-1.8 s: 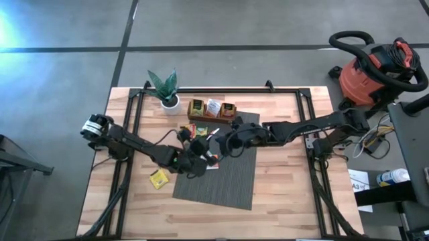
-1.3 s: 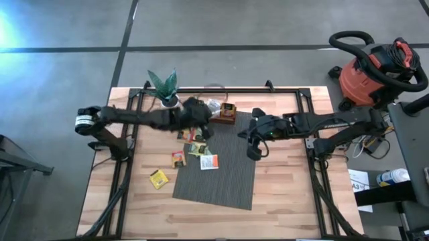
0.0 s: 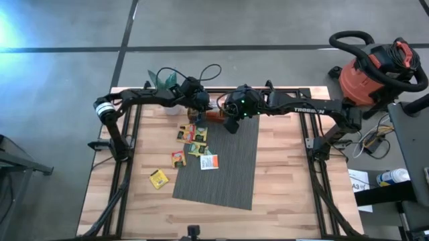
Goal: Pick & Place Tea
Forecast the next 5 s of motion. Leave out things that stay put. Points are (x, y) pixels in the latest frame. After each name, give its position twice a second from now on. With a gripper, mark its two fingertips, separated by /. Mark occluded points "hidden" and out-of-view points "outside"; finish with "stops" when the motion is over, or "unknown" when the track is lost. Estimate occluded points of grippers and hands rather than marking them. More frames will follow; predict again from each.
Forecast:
robot's left gripper: (212, 109)/(212, 109) (211, 112)/(211, 112) (210, 108)/(211, 111) (209, 102)/(210, 105) (211, 113)/(211, 116) (210, 136)/(210, 139) (210, 155)/(211, 158) (201, 167)/(203, 170) (200, 164)/(202, 165) (203, 165)/(204, 166) (208, 168)/(210, 169)
robot's right gripper: (223, 114)/(223, 114) (223, 114)/(223, 114) (224, 114)/(224, 114) (224, 114)/(224, 114) (228, 117)/(228, 117) (230, 127)/(230, 127) (229, 149)/(229, 149) (221, 166)/(221, 166) (218, 166)/(218, 166) (216, 155)/(216, 155) (215, 155)/(215, 153)

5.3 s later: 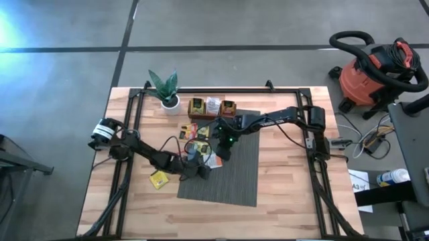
white and orange tea packet: (212, 161) (215, 158) (216, 156) (217, 146) (226, 133) (231, 127) (228, 120) (226, 117) (220, 118) (215, 119) (215, 122)
robot's left gripper: (207, 168)/(209, 169) (208, 163)/(210, 164) (209, 164)/(211, 165) (213, 167)/(215, 168) (219, 155)/(221, 156) (217, 128)/(220, 129) (218, 122)/(220, 123) (216, 116)/(218, 119) (218, 119)/(220, 122) (218, 121)/(218, 122) (216, 120)/(216, 120)
robot's right gripper: (216, 153)/(217, 150) (217, 155)/(218, 153) (218, 156)/(218, 156) (217, 148)/(217, 148) (230, 134)/(230, 134) (235, 128)/(235, 128) (230, 125)/(230, 125) (230, 119)/(230, 119) (221, 121)/(221, 121) (219, 123)/(219, 123) (222, 125)/(223, 123)

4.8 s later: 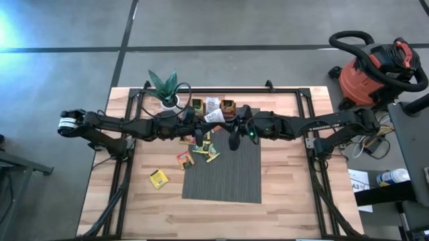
white and orange tea packet: (215, 120) (214, 125) (212, 127) (212, 125) (212, 123) (212, 116) (212, 108) stops
robot's left gripper: (217, 121)/(217, 121) (215, 125)/(215, 125) (212, 126)/(212, 127) (210, 125)/(210, 126) (210, 126)/(210, 127) (207, 126)/(208, 128) (201, 126)/(204, 131) (186, 115)/(189, 118) (177, 101)/(181, 104) (174, 93)/(178, 96) (176, 93)/(180, 96)
robot's right gripper: (219, 123)/(219, 123) (226, 124)/(228, 119) (222, 125)/(222, 119) (213, 126)/(213, 120) (212, 126)/(212, 123) (212, 123)/(212, 123) (215, 110)/(215, 110) (211, 108)/(211, 108) (212, 106)/(212, 106) (216, 105)/(216, 105) (218, 105)/(218, 105)

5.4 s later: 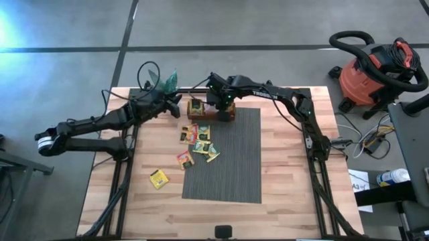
robot's left gripper: (178, 92)/(182, 95) (177, 92)/(182, 94) (179, 93)/(183, 95) (194, 100)/(197, 104) (198, 106)/(201, 110) (198, 104)/(201, 108) (198, 104)/(200, 107) (199, 106)/(199, 106) (202, 112)/(202, 112) stops
robot's right gripper: (216, 108)/(216, 108) (217, 108)/(217, 108) (215, 104)/(215, 104) (211, 104)/(211, 104) (208, 105)/(208, 105) (211, 104)/(211, 104) (212, 105)/(212, 105) (211, 105)/(211, 105) stops

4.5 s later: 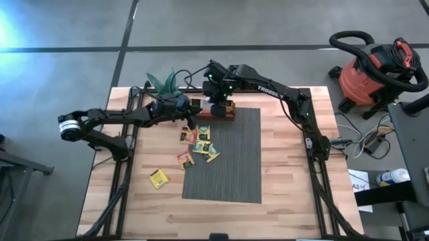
robot's left gripper: (202, 109)/(202, 109) (201, 109)/(201, 109) (199, 106)/(202, 109) (196, 104)/(199, 108) (191, 105)/(194, 108) (190, 105)/(193, 109) (189, 105)/(192, 108) (189, 105)/(192, 108) (189, 106)/(192, 109) (189, 107)/(192, 111) (190, 110)/(193, 113)
robot's right gripper: (210, 103)/(210, 103) (210, 101)/(210, 101) (210, 101)/(210, 101) (210, 102)/(210, 102) (208, 103)/(208, 103) (208, 105)/(208, 105) (212, 108)/(212, 108) (211, 107)/(211, 107) (211, 104)/(212, 100) (211, 102)/(211, 98) (210, 112)/(211, 110)

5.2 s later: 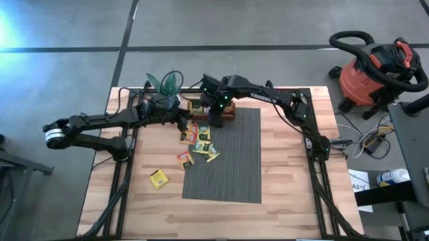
yellow tea packet: (159, 179) (159, 179) (159, 179) (159, 179) (159, 179) (159, 179) (159, 179) (159, 178) (162, 177) (172, 174) (179, 173)
robot's left gripper: (190, 112)/(193, 115) (189, 117)/(192, 121) (188, 120)/(191, 123) (181, 133)/(184, 135) (174, 129)/(177, 131) (167, 134)/(171, 137) (161, 155)/(165, 157) (153, 171)/(157, 174) (156, 170)/(160, 173) (166, 171)/(169, 174) (173, 170)/(176, 171)
robot's right gripper: (210, 117)/(210, 114) (208, 124)/(208, 122) (207, 131)/(207, 128) (212, 146)/(212, 144) (209, 154)/(209, 151) (196, 144)/(197, 142) (201, 150)/(201, 148) (200, 150)/(201, 148) (201, 153)/(202, 151) (197, 166)/(197, 164) (191, 170)/(193, 169)

